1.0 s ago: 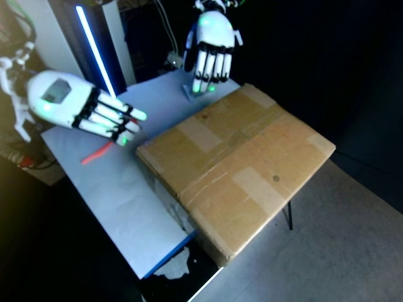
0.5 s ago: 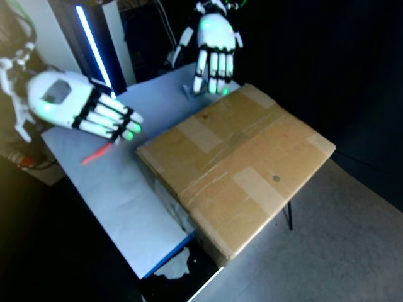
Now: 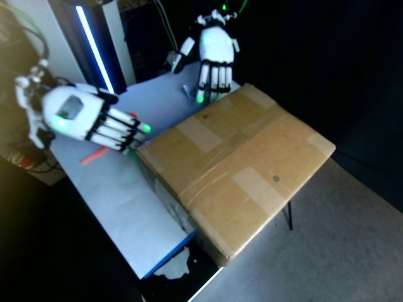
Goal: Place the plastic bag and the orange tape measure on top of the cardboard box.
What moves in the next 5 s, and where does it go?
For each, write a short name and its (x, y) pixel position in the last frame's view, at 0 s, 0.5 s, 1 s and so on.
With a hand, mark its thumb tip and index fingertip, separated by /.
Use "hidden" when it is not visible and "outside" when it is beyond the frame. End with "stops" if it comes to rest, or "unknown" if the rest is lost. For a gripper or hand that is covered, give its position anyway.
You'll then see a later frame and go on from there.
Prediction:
orange tape measure: (122, 132) (122, 132) (120, 128) (118, 124) (116, 110) (118, 86) (137, 71) (161, 94) (197, 148) (205, 160) (207, 161)
small plastic bag: (199, 93) (199, 93) (203, 90) (207, 87) (212, 73) (217, 41) (238, 26) (250, 49) (253, 92) (256, 108) (260, 118)
left robot hand: (117, 100)/(149, 129) (124, 110)/(151, 132) (126, 111)/(149, 129) (127, 110)/(146, 124) (127, 99)/(144, 110) (133, 75)/(151, 83) (154, 59)/(174, 64) (178, 80)/(198, 84) (207, 127)/(228, 139) (215, 133)/(242, 149) (217, 130)/(253, 147)
right robot hand: (174, 72)/(200, 102) (180, 82)/(203, 106) (187, 84)/(205, 103) (195, 85)/(208, 99) (201, 72)/(210, 84) (201, 38)/(207, 52) (217, 20)/(228, 32) (231, 44)/(242, 57) (238, 91)/(248, 107) (238, 111)/(255, 129) (236, 125)/(262, 145)

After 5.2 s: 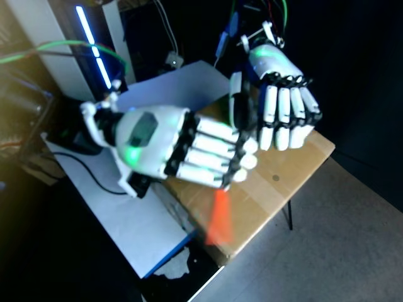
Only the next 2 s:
left robot hand: (218, 129)/(256, 147) (217, 120)/(257, 147) (220, 116)/(258, 125) (201, 93)/(235, 106) (180, 69)/(211, 87)
right robot hand: (236, 129)/(264, 149) (225, 125)/(271, 146) (225, 121)/(272, 144) (214, 99)/(257, 110) (201, 76)/(240, 72)

